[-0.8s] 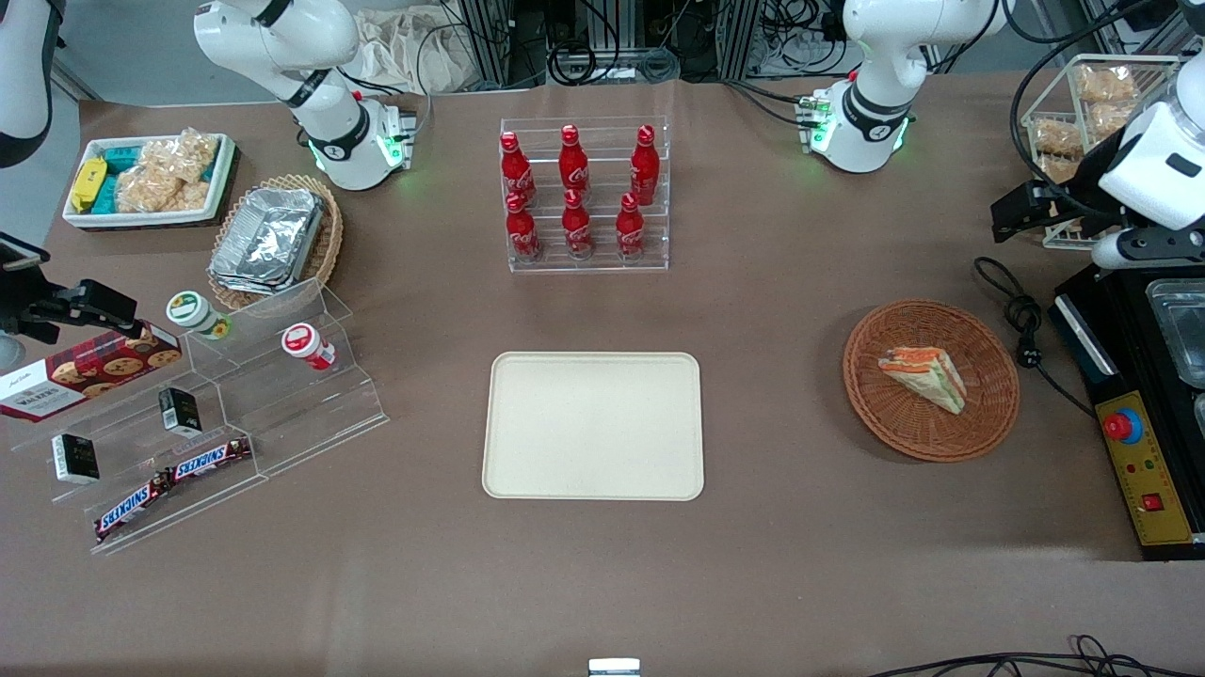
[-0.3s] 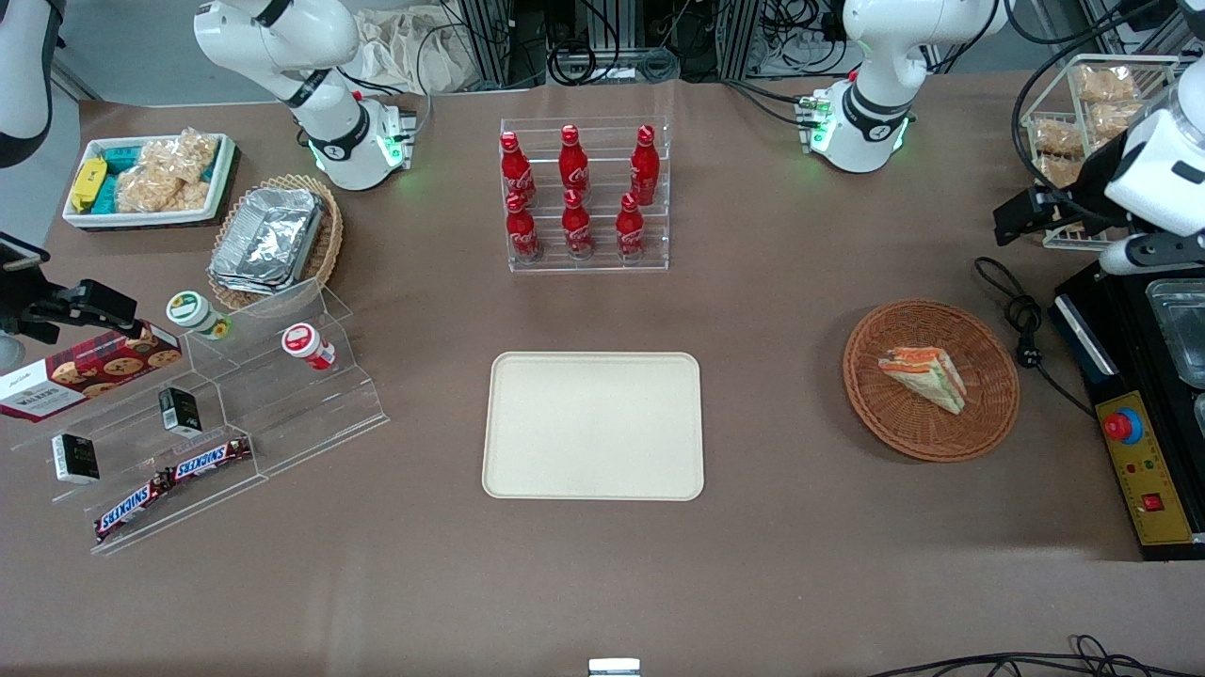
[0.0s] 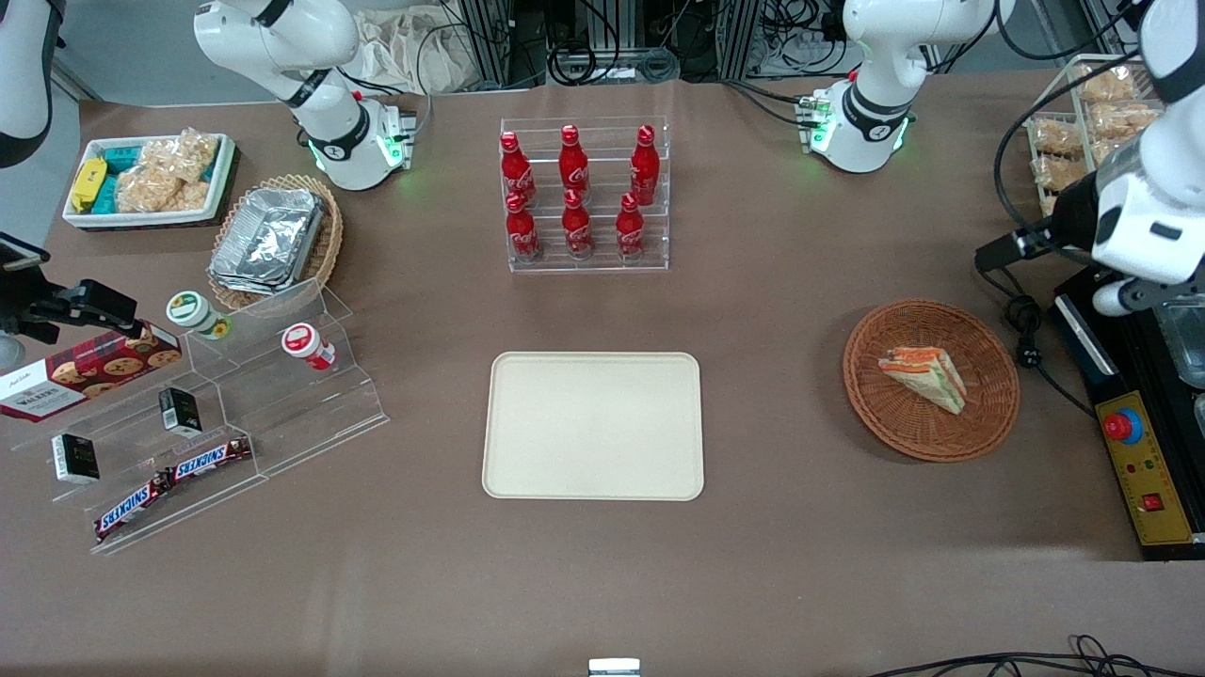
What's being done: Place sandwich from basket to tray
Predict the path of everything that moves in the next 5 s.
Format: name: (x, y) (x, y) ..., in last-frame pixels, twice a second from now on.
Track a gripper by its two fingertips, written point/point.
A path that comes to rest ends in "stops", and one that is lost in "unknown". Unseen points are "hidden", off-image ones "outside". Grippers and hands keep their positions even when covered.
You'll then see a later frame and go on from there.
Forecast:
wrapped triangular sandwich: (926, 376) (926, 376) (926, 376) (926, 376) (943, 371) (901, 362) (757, 366) (691, 409) (674, 429) stops
gripper: (988, 276)/(1054, 250) (958, 342)/(998, 304) (936, 374)/(962, 334) (918, 394)/(935, 360) (938, 379)/(948, 365) (893, 355)/(903, 348) (740, 354)/(752, 352) (680, 394)/(690, 394) (654, 413)/(691, 415) (710, 437)/(765, 428) (839, 378)/(902, 364)

